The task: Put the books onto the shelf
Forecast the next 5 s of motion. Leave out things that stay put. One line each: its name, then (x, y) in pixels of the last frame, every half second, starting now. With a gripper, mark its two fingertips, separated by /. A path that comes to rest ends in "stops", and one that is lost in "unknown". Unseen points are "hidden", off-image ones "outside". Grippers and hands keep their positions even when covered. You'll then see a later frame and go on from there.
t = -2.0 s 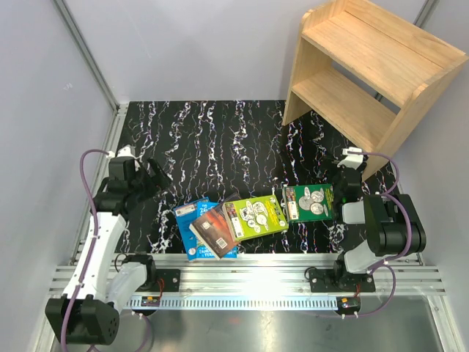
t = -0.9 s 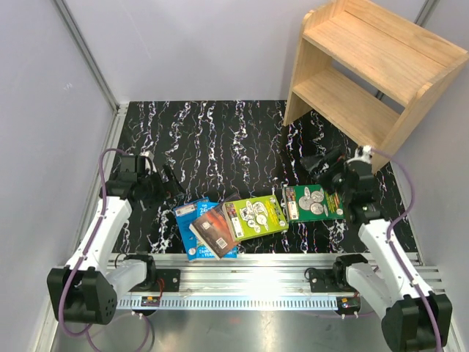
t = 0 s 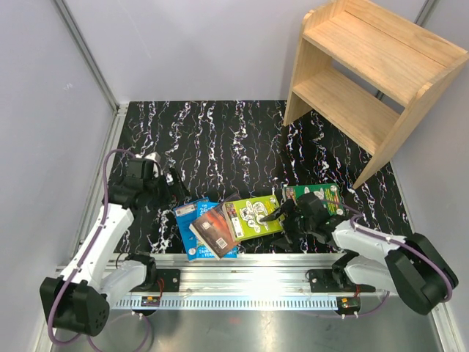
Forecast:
lime green book: (255, 218) (248, 213) (248, 212) (246, 190) (312, 63) (407, 40) (435, 38) (414, 41) (404, 42) (402, 53) (402, 63)
robot's left gripper: (168, 203)/(190, 195) (172, 208)/(196, 202) (172, 209)/(195, 203) (170, 208)/(193, 202) (169, 208)/(192, 201) (170, 209)/(194, 203) (171, 209)/(195, 203) (171, 209)/(195, 203) (170, 211)/(194, 205) (169, 216)/(193, 209) (169, 216)/(193, 208)
robot's right gripper: (262, 221)/(272, 242) (251, 212)/(258, 231) (257, 217)/(259, 222) (253, 188)/(259, 192) (303, 79)/(312, 81) (417, 10)/(431, 15) (432, 19)/(444, 23) (399, 32)/(410, 33) (383, 36)/(394, 35) (373, 48)/(383, 45) (371, 70)/(383, 65)

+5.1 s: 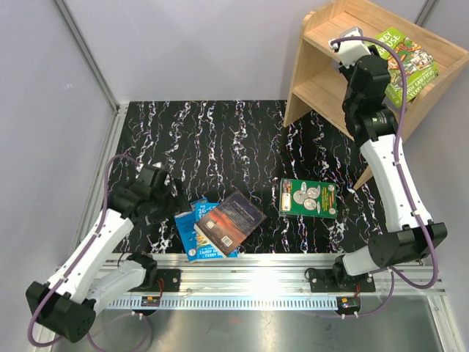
lime green book: (402, 66) (399, 67) (395, 69) stops
robot's left gripper: (168, 217)/(192, 209) (163, 225)/(187, 216) (163, 227)/(187, 217) (164, 226)/(188, 216) (160, 231)/(184, 221) (157, 238)/(181, 228) (161, 234)/(185, 223) (175, 220)/(198, 212) (192, 201)/(214, 194) (203, 200)/(225, 194) (204, 214)/(225, 208)
robot's right gripper: (371, 70)/(385, 65) (375, 72)/(409, 69) (369, 78)/(405, 80) (366, 82)/(403, 84) (369, 79)/(406, 80) (359, 70)/(394, 77) (347, 68)/(380, 77) (266, 132)/(292, 134) (254, 194)/(266, 214) (242, 215)/(253, 236) (234, 216)/(245, 235)

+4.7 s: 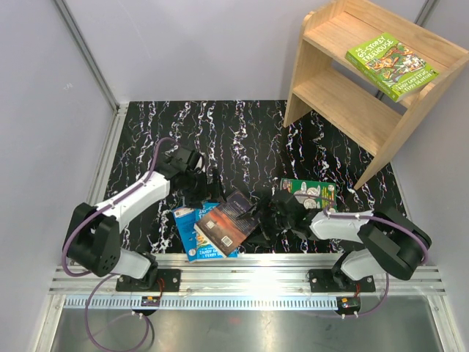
dark A Tale of Two Cities book: (229, 223) (228, 216) (233, 183) (284, 56) (404, 12) (402, 36) (407, 48) (396, 52) (394, 51) stops
robot's left gripper: (205, 206)/(226, 201) (205, 218)/(226, 212) (207, 219)/(227, 213) (200, 224)/(220, 218) (196, 225)/(218, 220) (194, 226)/(217, 221) (194, 228)/(217, 223) (195, 228)/(217, 222) (199, 226)/(222, 221) (198, 230)/(220, 224) (194, 234)/(217, 228)
robot's right gripper: (238, 219)/(249, 240) (232, 215)/(240, 229) (238, 199)/(243, 202) (292, 35)/(301, 34) outside (395, 38)/(403, 34) (395, 50)/(429, 42) (380, 57)/(423, 56) (367, 77)/(367, 77) (387, 88)/(387, 88) (404, 76)/(404, 76)

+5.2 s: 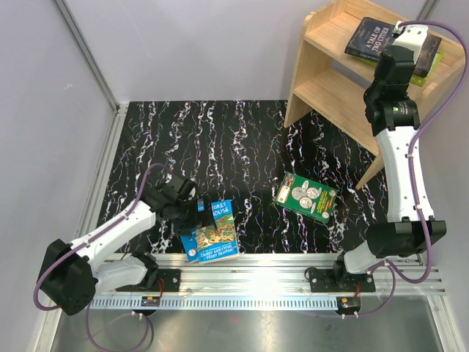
thick blue Treehouse book: (215, 231) (215, 231) (215, 231) (215, 231) (215, 231) (217, 231) (224, 228) (235, 221) (246, 214) (245, 205) (250, 197)
thin blue book: (199, 229) (199, 229) (199, 229) (199, 229) (199, 229) (200, 229) (206, 230) (210, 229) (215, 227) stops
robot's left gripper: (194, 234)/(217, 229) (196, 232)/(219, 228) (195, 233)/(218, 228) (195, 234)/(218, 229) (201, 211)/(224, 206) (193, 231)/(217, 225) (208, 232)/(228, 224) (217, 231)/(234, 223) (224, 217)/(240, 211) (245, 186)/(246, 185) (246, 179)/(248, 179)
robot's right gripper: (400, 74)/(400, 74) (382, 67)/(382, 67) (377, 54)/(378, 55) (351, 56)/(374, 64) (305, 114)/(324, 120) (248, 195)/(263, 205) (228, 225)/(244, 233) (237, 226)/(242, 228) (245, 214)/(250, 215) (246, 205)/(250, 206) (263, 152)/(284, 155)

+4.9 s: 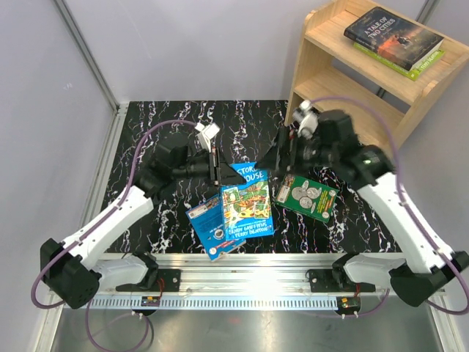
thick blue Treehouse book: (246, 201) (271, 170) (282, 175) (292, 180) (291, 186) (279, 188) (296, 173) (277, 155) (265, 145) (253, 146) (247, 154)
robot's left gripper: (244, 181)/(246, 181) (265, 150)/(269, 150) (283, 154)/(288, 153) (296, 165)/(301, 163) (297, 166)/(302, 165) (244, 161)/(271, 159) (206, 158)/(230, 153) (230, 184)/(249, 178) (251, 178)/(270, 173) (250, 165)/(270, 162) (244, 157)/(264, 156)
robot's right gripper: (255, 167)/(274, 171) (289, 158)/(314, 162) (279, 180)/(305, 180) (288, 197)/(304, 194) (292, 199)/(300, 197) (291, 186)/(299, 187) (292, 160)/(300, 161) (288, 143)/(294, 145) (271, 141)/(277, 143) (255, 156)/(261, 157) (242, 169)/(248, 170)

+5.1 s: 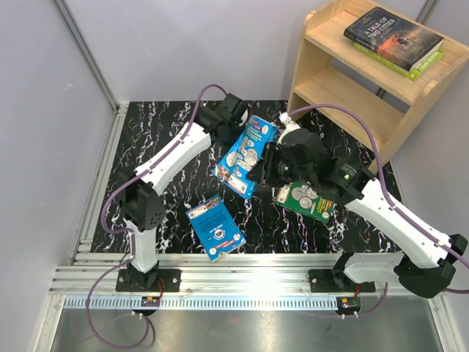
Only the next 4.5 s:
thick blue Treehouse book: (245, 156) (272, 149) (307, 139) (342, 130) (377, 121) (388, 124) (387, 129) (387, 131) stops
robot's left gripper: (239, 161)/(260, 161) (211, 174)/(232, 173) (201, 189)/(222, 188) (191, 195)/(212, 195) (175, 193)/(198, 191) (171, 192)/(195, 190) (171, 192)/(195, 190) (171, 193)/(195, 191) (173, 191)/(196, 190) (176, 191)/(199, 190)
robot's right gripper: (248, 174)/(254, 175) (274, 160)/(281, 161) (317, 127)/(325, 129) (361, 131)/(368, 134) (365, 122)/(372, 125) (396, 115)/(403, 120) (393, 117)/(402, 124) (391, 109)/(408, 125) (410, 103)/(435, 127) (390, 130)/(390, 130)

